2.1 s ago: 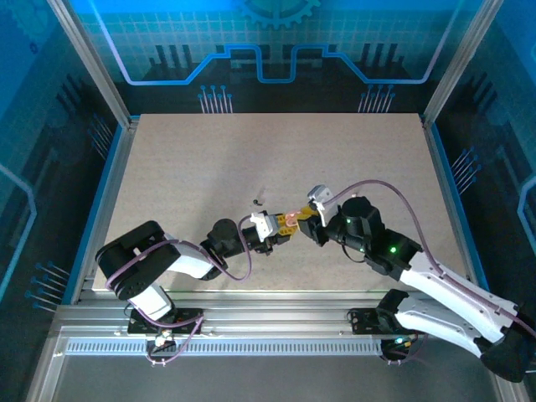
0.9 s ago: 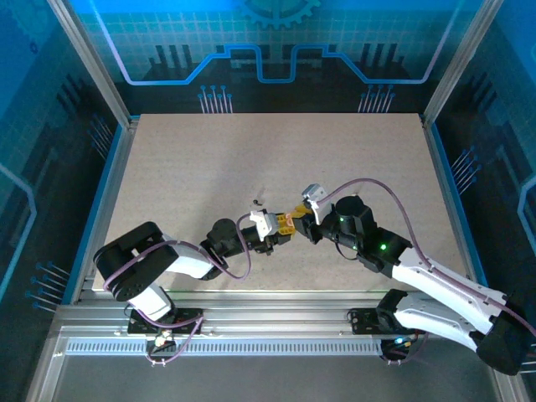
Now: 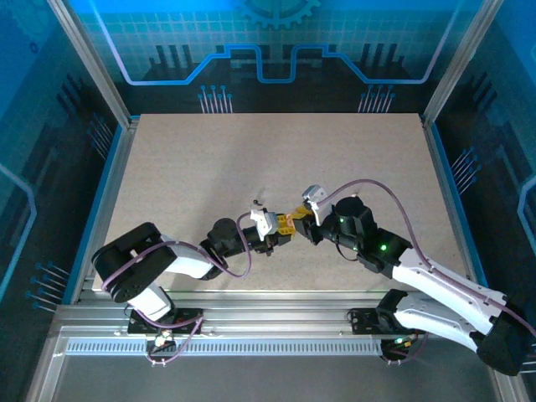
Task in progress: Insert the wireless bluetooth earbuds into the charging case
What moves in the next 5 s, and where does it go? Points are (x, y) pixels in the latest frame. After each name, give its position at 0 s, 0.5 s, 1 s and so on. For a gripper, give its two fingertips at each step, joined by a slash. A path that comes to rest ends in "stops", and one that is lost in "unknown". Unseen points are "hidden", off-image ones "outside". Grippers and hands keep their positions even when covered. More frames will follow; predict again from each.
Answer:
robot's right gripper: (293, 215)/(297, 211) (293, 216)/(297, 211) (292, 211)/(296, 207) (292, 212)/(297, 208) (300, 208)/(306, 204) (303, 212)/(309, 209) (302, 216)/(308, 215) (299, 218)/(306, 217) stops

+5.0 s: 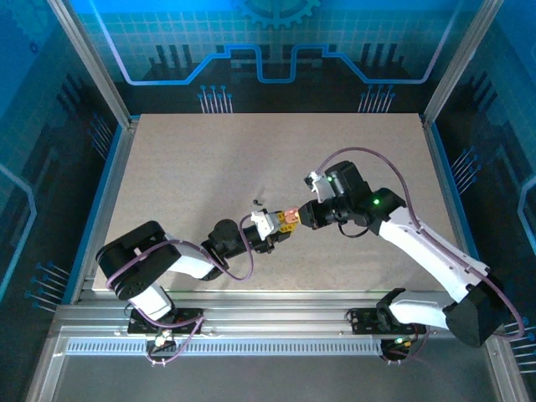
robot's right gripper: (300, 216)/(302, 216) (301, 217)/(303, 216) (302, 215)/(304, 214) (297, 210)/(299, 209) (297, 210)/(299, 209) (298, 212)/(300, 211) (300, 211)/(301, 209) (297, 208)/(299, 206) (296, 207)/(298, 205) (296, 206)/(298, 205) (301, 205)/(303, 204)

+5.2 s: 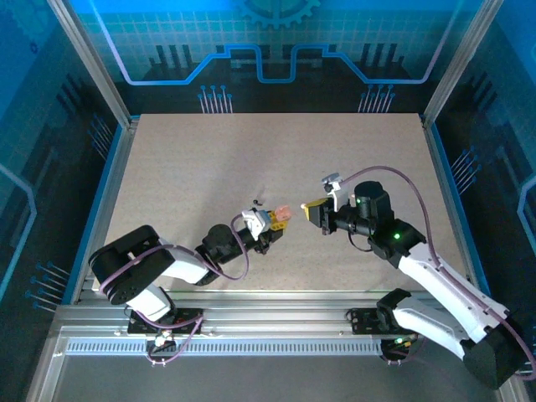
pink earbud: (303, 206) (316, 223) (324, 233) hidden hidden (335, 252) (335, 253) (335, 253) (335, 253) (334, 254) hidden
robot's right gripper: (306, 208)/(308, 207) (321, 224)/(323, 223) (329, 238)/(331, 239) (334, 248)/(336, 248) (335, 246)/(342, 247) (334, 244)/(343, 245) (331, 247)/(339, 248) (331, 249)/(339, 249) (330, 250)/(338, 250) (332, 250)/(337, 250) (328, 227)/(332, 227)

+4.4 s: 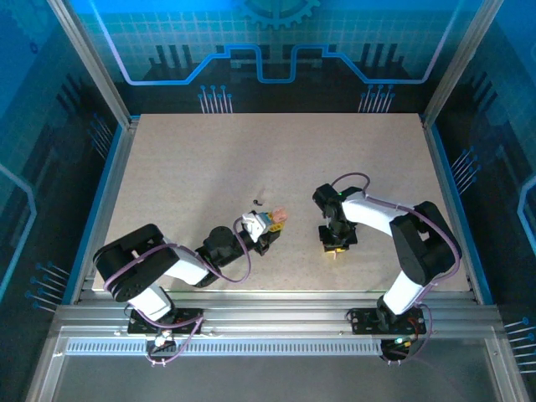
pink charging case: (279, 215) (281, 216) (286, 214) (289, 218) stops
pink earbud: (334, 254) hidden hidden (292, 214) stops
robot's left gripper: (279, 218)/(282, 222) (280, 220)/(283, 224) (287, 216)/(290, 220) (291, 221)/(294, 226) stops
robot's right gripper: (331, 250)/(337, 250) (331, 235)/(335, 235) (312, 213)/(316, 213) (298, 212)/(301, 210) (291, 214)/(294, 212) (293, 215)/(296, 212) (291, 217)/(295, 214) (293, 218)/(301, 210) (307, 199)/(316, 195) (334, 192)/(342, 192) (344, 183)/(353, 183)

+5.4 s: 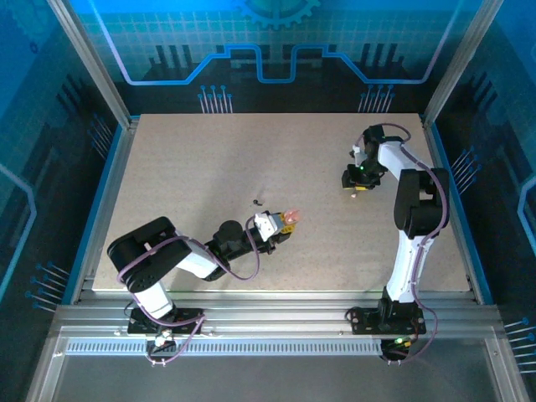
pink earbud: (353, 195) (353, 195) (352, 196) (351, 196) (351, 199) (344, 204) (327, 209) (312, 211) (305, 210) stops
robot's left gripper: (291, 219)/(294, 224) (292, 218)/(295, 223) (292, 218)/(295, 223) (292, 218)/(295, 223) (292, 218)/(295, 223) (295, 216)/(298, 221) (297, 215)/(300, 220) (300, 215)/(303, 220) stops
robot's right gripper: (345, 188)/(356, 188) (346, 190)/(357, 191) (349, 193)/(357, 193) (351, 193)/(357, 193) (352, 195)/(356, 195) (348, 199)/(352, 199) (331, 197)/(334, 196) (316, 204)/(318, 203) (308, 208)/(310, 206) stops

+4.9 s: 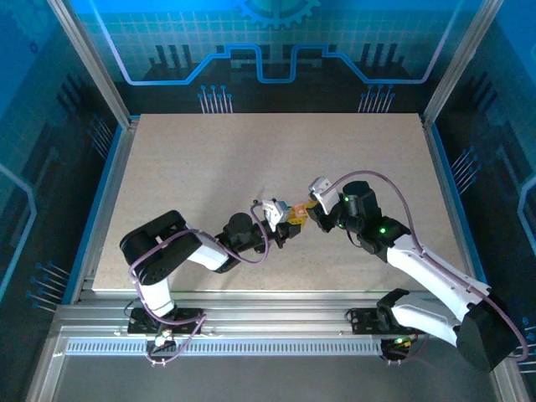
pink charging case: (299, 210) (299, 210) (298, 209) (298, 209) (298, 208) (299, 206) (301, 206) (289, 202) (271, 198) (264, 198) (263, 199)
pink earbud: (303, 208) (302, 207) (301, 206) (301, 206) (301, 205) (301, 205) (311, 236) (306, 245) stops
robot's left gripper: (302, 213)/(305, 218) (302, 213)/(305, 217) (302, 213)/(305, 217) (302, 213)/(305, 217) (302, 212)/(305, 217) (301, 211)/(304, 215) (301, 210)/(304, 214) (292, 205)/(296, 209) (269, 203)/(273, 207) (264, 203)/(268, 206) (264, 204)/(268, 207)
robot's right gripper: (307, 205)/(309, 202) (306, 206)/(308, 203) (305, 207)/(307, 204) (303, 208)/(306, 204) (302, 209)/(306, 203) (299, 212)/(305, 202) (307, 204)/(316, 194) (315, 207)/(325, 204) (300, 226)/(309, 225) (296, 240)/(304, 237) (303, 246)/(312, 243)

